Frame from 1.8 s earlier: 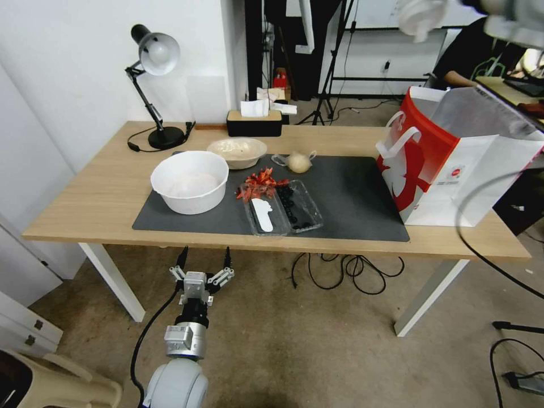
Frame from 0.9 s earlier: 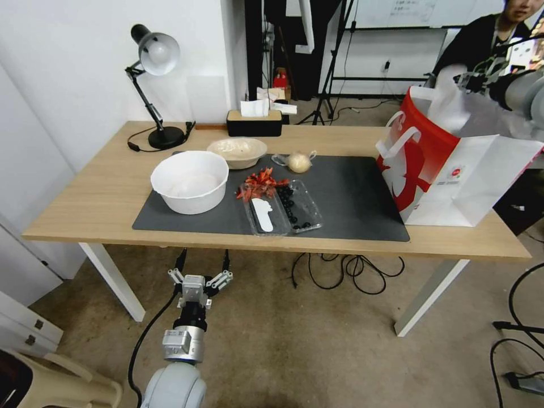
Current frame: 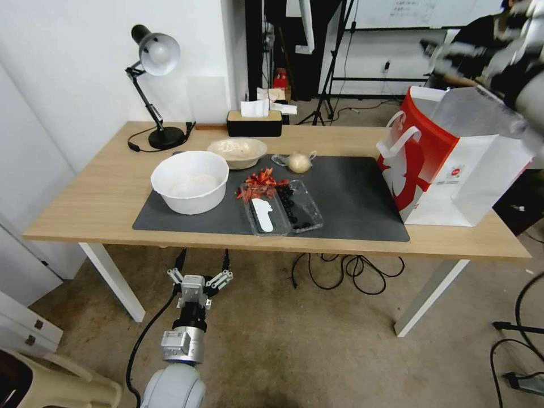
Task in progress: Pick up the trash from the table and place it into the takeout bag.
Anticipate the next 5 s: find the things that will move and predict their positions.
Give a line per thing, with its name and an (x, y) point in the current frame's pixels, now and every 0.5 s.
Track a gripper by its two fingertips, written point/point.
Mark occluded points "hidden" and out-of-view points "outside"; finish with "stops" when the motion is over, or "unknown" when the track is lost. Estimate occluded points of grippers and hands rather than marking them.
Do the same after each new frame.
robot's right gripper: (483, 32)/(428, 34) (419, 150)/(373, 159) (391, 227)/(347, 235) (381, 251)/(340, 254) (370, 237)/(330, 241) (363, 160)/(327, 166) (344, 152)/(313, 155) (327, 144)/(298, 146) (327, 154)/(299, 156) (323, 162)/(304, 164) (314, 163)/(309, 164)

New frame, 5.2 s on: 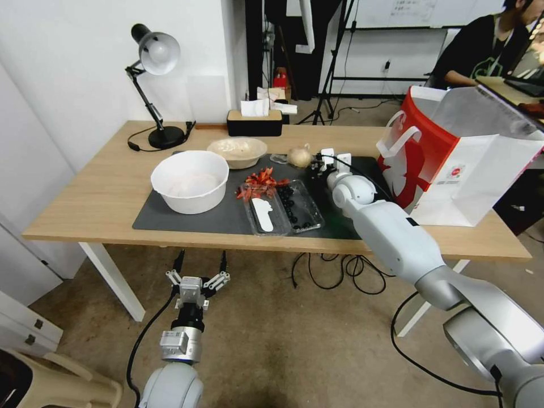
round beige pouch with string: (298, 157) (298, 156) (298, 156) (298, 156) (298, 156) (298, 156) (297, 156) (299, 152) (299, 116) (341, 64) (458, 49)
robot's right gripper: (313, 160)/(313, 160) (308, 156)/(308, 156) (303, 146)/(302, 147) (306, 146)/(289, 149) (314, 148)/(287, 153) (311, 153)/(289, 157) (304, 156)/(297, 158) (303, 155)/(302, 155) (301, 123)/(301, 124) (353, 58)/(352, 58) (482, 50)/(481, 50)

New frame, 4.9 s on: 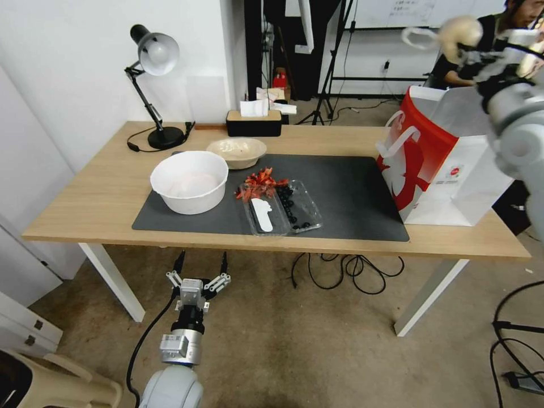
round beige pouch with string: (457, 38) (463, 91) hidden hidden hidden hidden hidden hidden hidden hidden hidden
robot's left gripper: (185, 250)/(225, 252) (185, 252)/(224, 254) (185, 252)/(224, 253) (185, 252)/(225, 253) (184, 251)/(224, 252) (185, 251)/(225, 252) (187, 251)/(227, 253) (185, 251)/(225, 253) (183, 228)/(226, 235) (162, 167)/(208, 180) (180, 100)/(219, 117)
robot's right gripper: (473, 39)/(473, 39) (479, 92)/(471, 91) (501, 84)/(467, 81) (503, 19)/(454, 15) (426, 121)/(385, 125) (405, 224)/(361, 229) (381, 262)/(341, 266) (374, 261)/(334, 266) (382, 258)/(341, 262) (365, 257)/(325, 264) (359, 256)/(321, 263)

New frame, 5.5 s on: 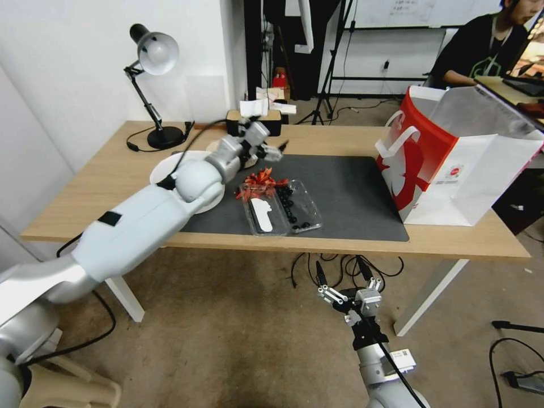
beige paper bowl: (236, 152) (236, 152) (236, 152) (236, 152) (237, 152) (249, 133) (268, 102) (288, 71) (379, 53) (453, 59) (484, 83)
robot's left gripper: (260, 114)/(287, 138) (261, 124)/(275, 154) (253, 124)/(262, 154) (254, 131)/(261, 161) (252, 142)/(257, 163) (252, 149)/(253, 155) (255, 144)/(255, 144) (291, 81)/(291, 81) (383, 55)/(383, 56) (471, 50)/(471, 50) (496, 85)/(496, 85)
robot's right gripper: (358, 256)/(319, 261) (352, 255)/(313, 260) (350, 253)/(311, 258) (350, 252)/(313, 256) (348, 247)/(310, 250) (343, 247)/(305, 250) (343, 249)/(305, 253) (343, 252)/(305, 256) (351, 256)/(312, 260) (352, 256)/(314, 259) (346, 255)/(307, 258)

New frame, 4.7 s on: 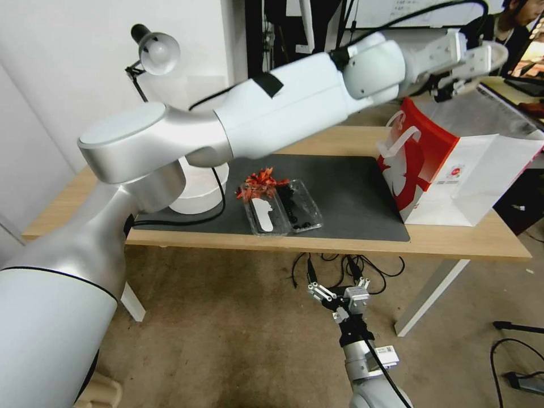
beige paper bowl: (473, 67) (485, 96) (483, 124) (469, 135) stops
robot's left gripper: (479, 71)/(479, 72) (502, 91)/(502, 91) (490, 93)/(491, 114) (421, 15)/(445, 57) (292, 59)/(325, 87) (182, 127)/(220, 146) (163, 195)/(202, 203) (164, 233)/(204, 241) (167, 240)/(205, 248) stops
robot's right gripper: (349, 256)/(311, 259) (345, 255)/(307, 258) (343, 255)/(304, 258) (342, 250)/(303, 253) (341, 237)/(302, 241) (346, 237)/(306, 239) (367, 249)/(325, 247) (368, 254)/(327, 252) stops

